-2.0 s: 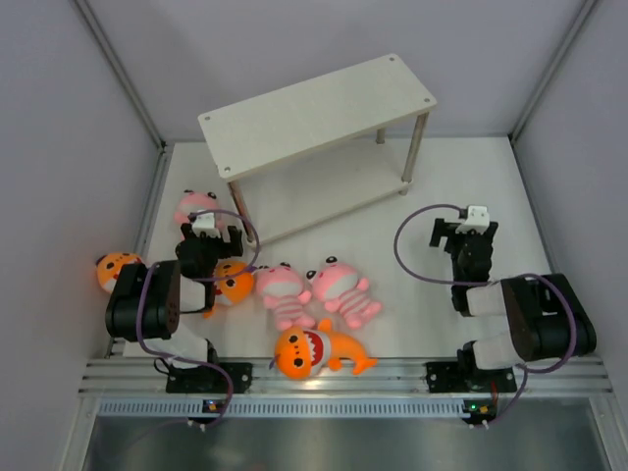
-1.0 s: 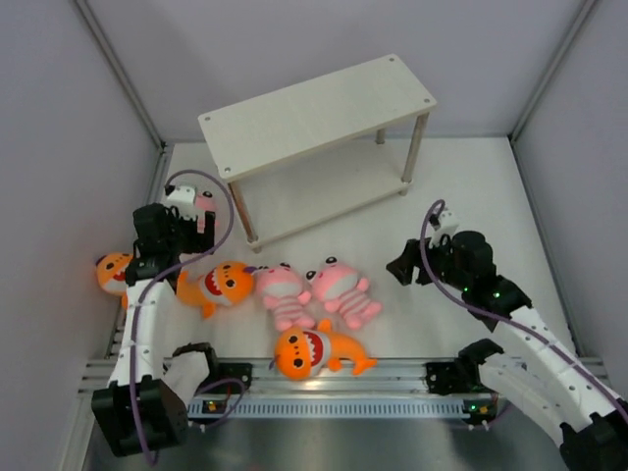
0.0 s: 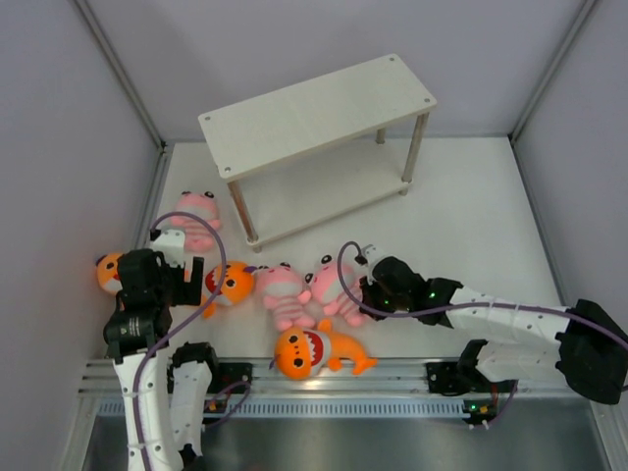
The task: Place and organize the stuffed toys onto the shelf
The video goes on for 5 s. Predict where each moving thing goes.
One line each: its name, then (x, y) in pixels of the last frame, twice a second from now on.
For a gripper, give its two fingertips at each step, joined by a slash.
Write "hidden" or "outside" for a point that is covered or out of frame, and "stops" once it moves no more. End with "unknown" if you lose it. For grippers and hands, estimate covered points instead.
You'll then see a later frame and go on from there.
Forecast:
pink striped frog plush: (337, 290) (350, 148) (361, 83) (374, 75) stops
pink striped frog plush: (197, 219) (197, 219) (197, 219) (197, 219) (197, 219) (197, 219) (198, 219) (197, 218) (194, 218) (191, 218) (183, 219)
robot's left gripper: (152, 280)/(193, 283) (152, 280)/(193, 284) (151, 281)/(192, 284) (151, 281)/(192, 285) (155, 274)/(193, 278) (165, 252)/(198, 258) (185, 246)/(195, 248) (185, 239)/(185, 239) (156, 211)/(191, 218) (174, 229)/(205, 231) (187, 247)/(201, 247)
robot's right gripper: (362, 307)/(363, 306) (365, 193)/(366, 192) (379, 109)/(380, 108) (379, 103)/(405, 97) (412, 84)/(453, 72) (338, 235)/(357, 206) (319, 284)/(331, 249) (326, 279)/(340, 241) (327, 281)/(340, 244) (332, 285)/(346, 248) (332, 285)/(346, 247)

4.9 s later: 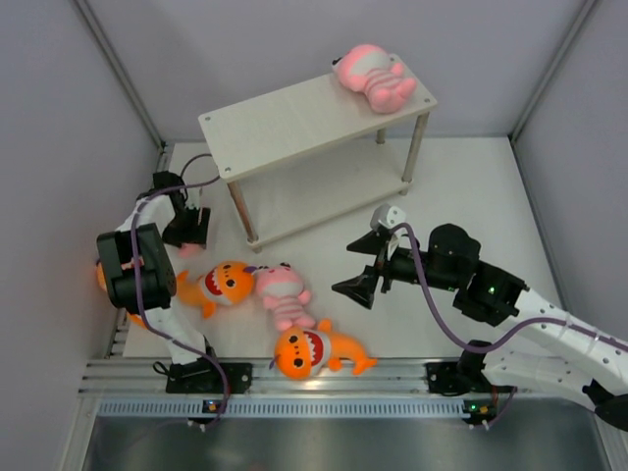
pink striped frog plush: (186, 223) (162, 195) (157, 140) (161, 147) (169, 165) (182, 173) (240, 112) (237, 123) (253, 108) (258, 101) (257, 102)
robot's left gripper: (182, 245)/(206, 247) (174, 231)/(177, 232) (158, 155)/(163, 156) (188, 191)/(192, 193) (201, 215)/(205, 217) (195, 217)/(211, 227) (166, 206)/(210, 230) (165, 208)/(208, 230) (166, 210)/(209, 233) (166, 214)/(209, 236) (169, 218)/(211, 240)
robot's right gripper: (332, 285)/(346, 248) (333, 285)/(348, 247) (334, 276)/(351, 240) (261, 230)/(276, 188) (210, 225)/(216, 188) (200, 207)/(200, 206) (247, 140)/(247, 139) (242, 147)/(242, 146) (272, 129)/(280, 125) (268, 117)/(289, 95) (235, 141)/(252, 119)

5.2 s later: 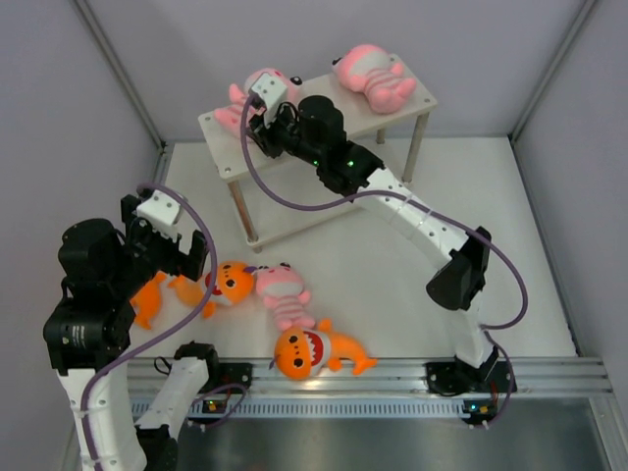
pink striped frog plush: (257, 103) (287, 104) (319, 96) (327, 97) stops
robot's left gripper: (169, 218)/(211, 240) (170, 219)/(212, 241) (170, 220)/(212, 242) (171, 222)/(212, 244) (171, 222)/(213, 244) (171, 224)/(213, 246) (171, 225)/(213, 247) (163, 246)/(204, 261) (157, 293)/(196, 300) (152, 296)/(192, 300) (152, 296)/(192, 300)
robot's right gripper: (243, 132)/(249, 126) (291, 127)/(293, 123) (329, 131)/(332, 122) (345, 129)/(354, 109) (364, 103)/(383, 89) (341, 121)/(357, 113) (346, 112)/(363, 105) (368, 101)/(394, 88) (315, 258)/(330, 241) (299, 301)/(312, 292) (291, 300)/(298, 295)

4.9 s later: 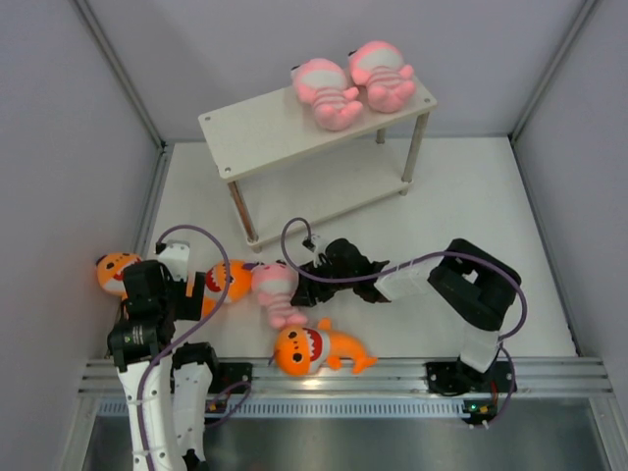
pink striped frog plush: (277, 293) (282, 284) (276, 283) (246, 180) (247, 129) (259, 111) (263, 111) (268, 111) (268, 107) (270, 98) (270, 99)
robot's right gripper: (291, 301)/(302, 295) (291, 285)/(291, 285) (292, 276)/(292, 275) (275, 176)/(276, 175) (275, 120)/(276, 120) (283, 116)/(284, 116) (286, 118)/(296, 116) (267, 141)/(278, 133) (261, 158)/(270, 152) (283, 137)/(292, 133) (303, 139)/(319, 125)

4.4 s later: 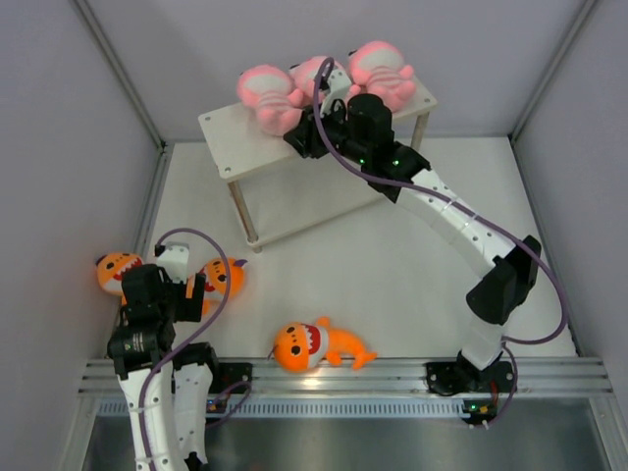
orange shark plush: (319, 345) (319, 345) (319, 345) (319, 345) (321, 345) (342, 258) (358, 194) (362, 172) stops
orange shark plush: (210, 284) (210, 284) (210, 284) (210, 284) (210, 284) (210, 284) (210, 284) (210, 284) (209, 284) (209, 280) (195, 258)
robot's left gripper: (152, 296)/(193, 300) (152, 296)/(193, 300) (152, 296)/(193, 300) (152, 296)/(192, 300) (152, 296)/(192, 300) (156, 294)/(195, 301) (168, 291)/(203, 300) (170, 289)/(205, 299) (192, 284)/(220, 298) (203, 269)/(222, 281) (193, 256)/(194, 256)
robot's right gripper: (284, 137)/(293, 132) (297, 138)/(311, 126) (349, 254)/(364, 240) (359, 329)/(370, 315) (347, 350)/(352, 344) (364, 273)/(364, 273) (387, 204)/(388, 204) (376, 194)/(379, 194) (376, 180)/(393, 183) (375, 189)/(392, 189) (355, 199)/(372, 192)

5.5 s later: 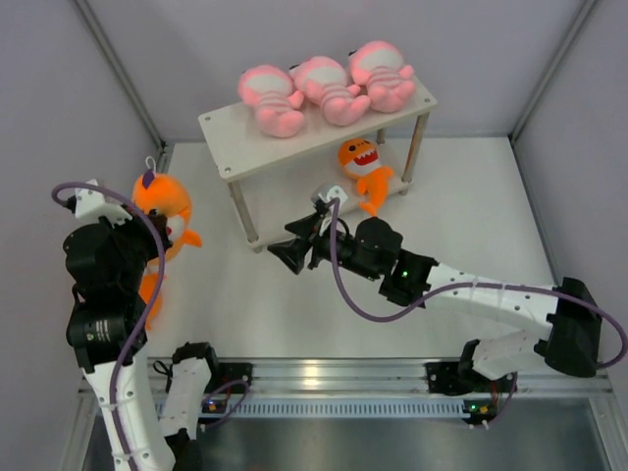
orange shark plush: (163, 216) (190, 216) (204, 218) (277, 249) (323, 243) (307, 199) (307, 188) (315, 184) stops
robot's left gripper: (161, 217)/(161, 216) (187, 215)/(188, 215) (190, 219)/(193, 217) (141, 247)/(185, 237) (133, 264)/(179, 253) (131, 264)/(178, 253) (133, 263)/(180, 253) (136, 264)/(182, 255) (138, 266)/(184, 258) (133, 274)/(179, 265) (118, 273)/(166, 265)
robot's right gripper: (268, 246)/(284, 227) (201, 270)/(219, 250) (207, 246)/(208, 246) (290, 275)/(291, 274) (335, 268)/(336, 268) (310, 222)/(312, 222) (309, 204)/(317, 207) (323, 205)/(332, 209) (333, 195)/(345, 197) (291, 226)/(297, 222) (301, 220)/(306, 218)

